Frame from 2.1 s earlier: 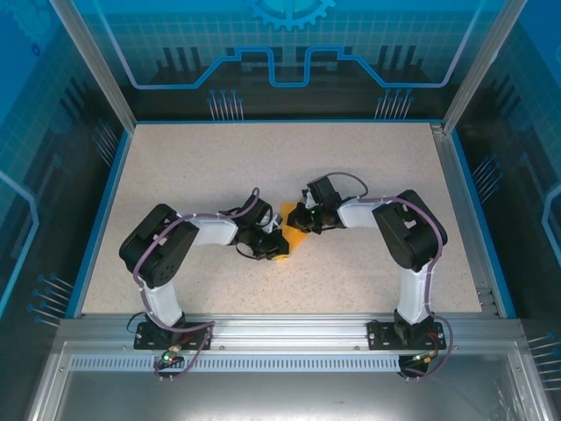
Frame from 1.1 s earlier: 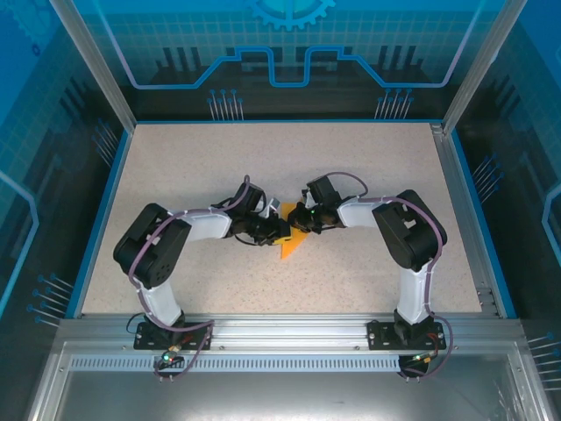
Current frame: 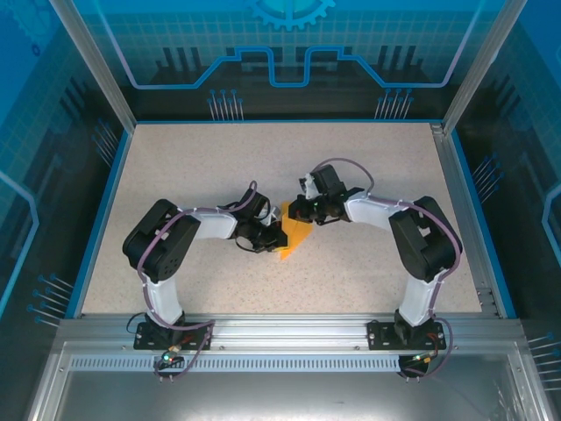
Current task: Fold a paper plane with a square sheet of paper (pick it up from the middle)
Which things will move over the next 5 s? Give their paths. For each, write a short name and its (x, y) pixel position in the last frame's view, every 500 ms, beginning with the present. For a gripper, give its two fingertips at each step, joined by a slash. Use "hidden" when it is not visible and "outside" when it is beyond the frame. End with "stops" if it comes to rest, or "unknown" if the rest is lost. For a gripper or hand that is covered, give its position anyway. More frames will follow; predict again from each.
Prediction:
robot's left gripper: (287, 248)/(287, 248) (287, 248)/(287, 248) (286, 248)/(287, 248) (286, 248)/(287, 248) (286, 248)/(287, 248) (286, 249)/(286, 249) (286, 249)/(286, 249) (284, 250)/(284, 250) (288, 222)/(291, 220) (291, 235)/(292, 234) (287, 241)/(288, 240)
robot's right gripper: (289, 215)/(289, 215) (284, 231)/(284, 231) (284, 230)/(284, 230) (291, 215)/(291, 215) (294, 208)/(295, 208) (306, 193)/(308, 194) (291, 205)/(292, 205) (293, 223)/(293, 223) stops

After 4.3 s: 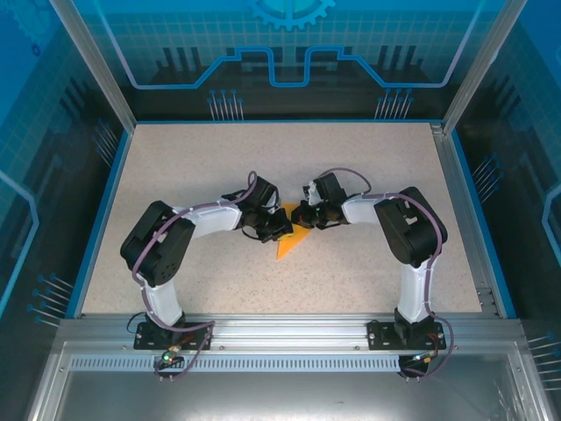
robot's left gripper: (290, 235)/(291, 234) (289, 238)/(290, 238) (284, 245)/(286, 244) (277, 250)/(279, 249) (282, 254)/(285, 253) (278, 260)/(281, 258) (267, 261)/(270, 260) (264, 248)/(268, 246) (271, 234)/(278, 232) (276, 233)/(284, 230) (280, 231)/(286, 229)
robot's right gripper: (292, 222)/(292, 222) (292, 222)/(292, 222) (292, 222)/(292, 222) (292, 222)/(292, 222) (292, 222)/(292, 222) (292, 222)/(292, 222) (291, 222)/(291, 222) (288, 225)/(288, 225) (290, 227)/(292, 226) (302, 227)/(305, 227) (312, 237)/(318, 240)

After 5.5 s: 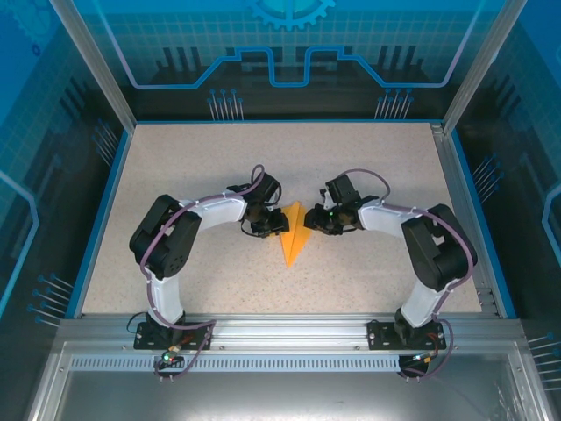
folded orange paper: (294, 231) (294, 231) (292, 230) (291, 230) (292, 230) (291, 230) (290, 230) (291, 228) (298, 223) (312, 222) (316, 223)
robot's left gripper: (277, 234)/(285, 232) (276, 233)/(284, 231) (276, 234)/(283, 232) (276, 234)/(282, 232) (276, 234)/(282, 232) (276, 234)/(281, 232) (276, 234)/(281, 232) (276, 234)/(282, 232) (273, 224)/(280, 222) (270, 224)/(277, 222) (261, 222)/(268, 219)
robot's right gripper: (306, 225)/(312, 227) (306, 229)/(313, 232) (298, 228)/(305, 231) (296, 231)/(304, 236) (294, 230)/(302, 235) (289, 225)/(295, 229) (289, 226)/(293, 229) (288, 228)/(289, 228) (299, 218)/(299, 218) (311, 221)/(311, 221) (322, 216)/(322, 216)

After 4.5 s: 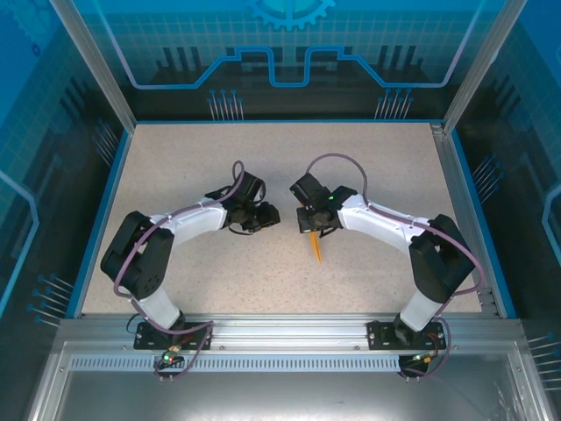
folded orange paper: (313, 223) (316, 223) (307, 231) (296, 238) (294, 239) (291, 239) (293, 238) stops
robot's left gripper: (269, 224)/(276, 221) (260, 222)/(267, 219) (246, 221)/(253, 217) (234, 224)/(243, 219) (236, 227)/(245, 221) (250, 236)/(259, 230) (257, 239)/(266, 233) (264, 236)/(272, 230) (266, 236)/(275, 229) (273, 235)/(281, 228) (277, 228)/(285, 221)
robot's right gripper: (312, 221)/(312, 221) (323, 217)/(323, 217) (309, 231)/(311, 231) (283, 240)/(298, 235) (303, 227)/(310, 227) (298, 242)/(299, 243) (302, 247)/(304, 248) (303, 245)/(304, 246) (303, 245)/(305, 246) (303, 245)/(305, 246) (307, 244)/(311, 245)

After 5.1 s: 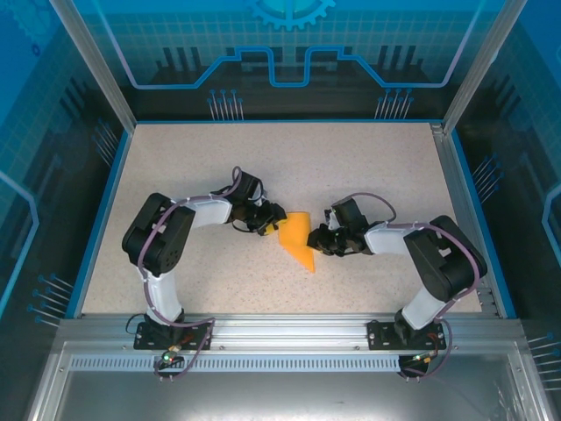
robot's left gripper: (277, 228)/(285, 221) (282, 226)/(288, 221) (286, 225)/(292, 220) (289, 227)/(293, 222) (289, 226)/(290, 226) (289, 226)/(289, 225) (286, 219)/(286, 219) stops
robot's right gripper: (308, 244)/(311, 246) (308, 245)/(311, 246) (308, 244)/(311, 246) (307, 244)/(311, 246) (307, 241)/(312, 244) (311, 241)/(321, 242) (293, 254)/(308, 248) (286, 257)/(299, 249) (293, 256)/(303, 250) (295, 256)/(301, 252) (301, 254)/(303, 253)

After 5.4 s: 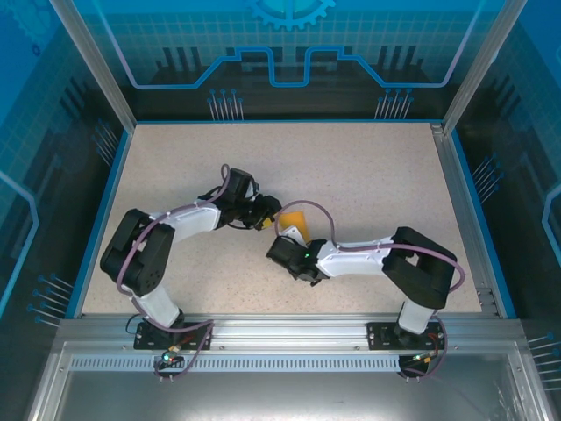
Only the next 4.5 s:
robot's left gripper: (274, 220)/(281, 212) (268, 223)/(283, 210) (280, 224)/(288, 217) (283, 225)/(284, 224) (284, 225)/(284, 225) (278, 226)/(284, 221) (263, 222)/(276, 214) (261, 228)/(273, 220) (264, 228)/(274, 221) (270, 230)/(280, 224)
robot's right gripper: (303, 255)/(303, 255) (302, 252)/(303, 251) (298, 252)/(300, 251) (299, 253)/(304, 250) (300, 252)/(305, 250) (302, 251)/(302, 251) (297, 247)/(297, 247) stops

